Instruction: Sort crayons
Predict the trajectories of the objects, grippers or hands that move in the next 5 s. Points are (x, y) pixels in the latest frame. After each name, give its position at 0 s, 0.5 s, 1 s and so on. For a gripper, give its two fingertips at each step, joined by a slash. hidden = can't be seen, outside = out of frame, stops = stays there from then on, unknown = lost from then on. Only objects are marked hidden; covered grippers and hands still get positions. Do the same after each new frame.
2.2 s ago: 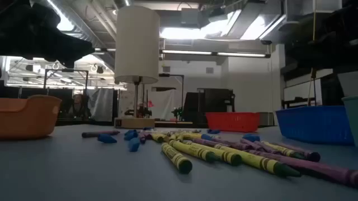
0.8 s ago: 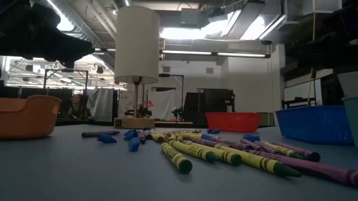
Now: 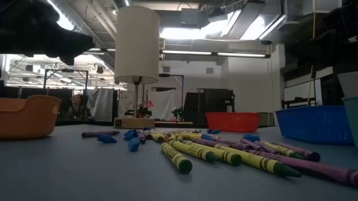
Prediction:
white crayon: (160, 130) (160, 130) (160, 130) (160, 130) (160, 130) (160, 130) (160, 130) (160, 130) (159, 130) (178, 105) (197, 80)
robot's left gripper: (96, 43)/(92, 38) (105, 19)/(102, 12) (143, 18)/(143, 12) (170, 38)/(172, 35) (174, 85)/(175, 83) (160, 120)/(161, 120) (157, 126)/(157, 126) (156, 134)/(156, 135) (156, 135)/(156, 135) (163, 123)/(163, 123) (190, 95)/(190, 95)
robot's right gripper: (287, 49)/(286, 50) (287, 48)/(286, 49) (287, 49)/(286, 50) (287, 49)/(286, 50) (287, 49)/(286, 50) (287, 50)/(286, 51) (287, 53)/(286, 54) (287, 53)/(286, 54) (287, 37)/(286, 37) outside outside

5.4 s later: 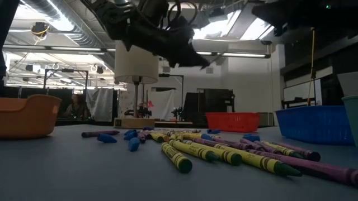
white crayon: (211, 60) (222, 72) (233, 84) hidden hidden hidden hidden hidden hidden hidden hidden
robot's left gripper: (209, 63)/(209, 63) (218, 68)/(219, 68) (229, 89)/(229, 89) (226, 92)/(231, 91) (222, 84)/(227, 83) (205, 50)/(207, 45) (180, 48)/(179, 41) (177, 43)/(180, 35) (156, 89)/(160, 86) (156, 110)/(158, 110) (162, 113)/(162, 113)
robot's right gripper: (252, 9)/(251, 10) (248, 2)/(247, 2) (246, 5)/(246, 6) (245, 6)/(245, 7) (248, 1)/(247, 2) (247, 10)/(247, 11) (238, 18)/(238, 19) (233, 9)/(232, 9) (232, 15)/(232, 16) (232, 28)/(232, 28) (233, 33)/(232, 33)

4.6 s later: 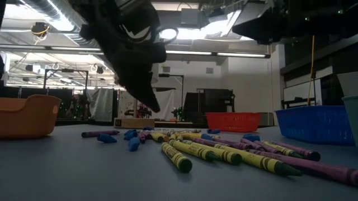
white crayon: (163, 132) (163, 132) (163, 132) (163, 132) (163, 132) (163, 132) (163, 132) (175, 118) (204, 81) (209, 74) (226, 80)
robot's left gripper: (158, 111)/(159, 111) (163, 112)/(163, 112) (161, 116)/(160, 116) (161, 115)/(160, 116) (162, 134)/(161, 135) (160, 138)/(159, 139) (160, 139)/(160, 139) (181, 121)/(181, 121) (213, 69)/(213, 69) (212, 52)/(213, 52) (232, 80)/(233, 80)

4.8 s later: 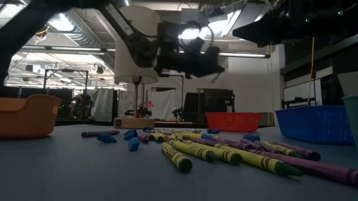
white crayon: (218, 74) (234, 85) hidden hidden hidden hidden hidden hidden hidden hidden hidden
robot's left gripper: (225, 70)/(225, 70) (234, 84)/(235, 83) (233, 82)/(238, 79) (219, 60)/(221, 56) (197, 50)/(199, 44) (162, 51)/(160, 43) (154, 41)/(150, 31) (154, 37)/(152, 28) stops
robot's right gripper: (233, 33)/(232, 33) (233, 33)/(232, 34) (233, 33)/(232, 34) (233, 33)/(233, 34) (234, 31)/(233, 32) (205, 28)/(204, 34) (188, 85)/(188, 86) (190, 115)/(190, 113) (191, 132)/(190, 129) (187, 137)/(187, 134) (188, 137)/(188, 136)

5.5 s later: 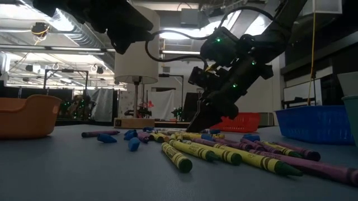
white crayon: (178, 132) (176, 115) (189, 88) (216, 93) (225, 99) hidden hidden hidden hidden hidden hidden
robot's left gripper: (155, 37)/(152, 27) (155, 37)/(152, 27) (155, 37)/(152, 28) (155, 38)/(152, 28) (155, 38)/(152, 28) (155, 38)/(152, 28) (164, 38)/(164, 30) (132, 75)/(135, 72) (121, 106)/(124, 106) (109, 131)/(111, 132) (107, 134)/(109, 135)
robot's right gripper: (188, 137)/(188, 137) (189, 120)/(189, 120) (203, 84)/(203, 84) (234, 94)/(234, 93) (237, 97)/(237, 96) (236, 98)/(238, 95) (233, 99)/(235, 97) (230, 100)/(231, 100) (221, 94)/(222, 95) (209, 80)/(209, 81) (214, 70)/(211, 72)

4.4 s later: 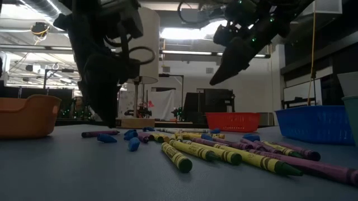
purple crayon: (101, 134) (98, 133) (99, 133) (102, 133) (118, 115) (122, 56) (29, 48) (11, 89) hidden hidden hidden
robot's left gripper: (110, 128)/(113, 128) (107, 134)/(109, 135) (106, 134)/(108, 135) (107, 134)/(107, 134) (125, 114)/(125, 114) (120, 56)/(120, 56) (26, 52)/(26, 52) outside (13, 96)/(10, 99) (19, 96)/(15, 99) (22, 96)/(20, 99)
robot's right gripper: (210, 83)/(210, 84) (212, 72)/(210, 74) (225, 61)/(219, 65) (237, 55)/(229, 59) (237, 56)/(229, 60) (237, 56)/(229, 60) (237, 56)/(229, 60) (231, 58)/(224, 61) (225, 79)/(220, 80) (206, 114)/(205, 111) (203, 125)/(204, 125)

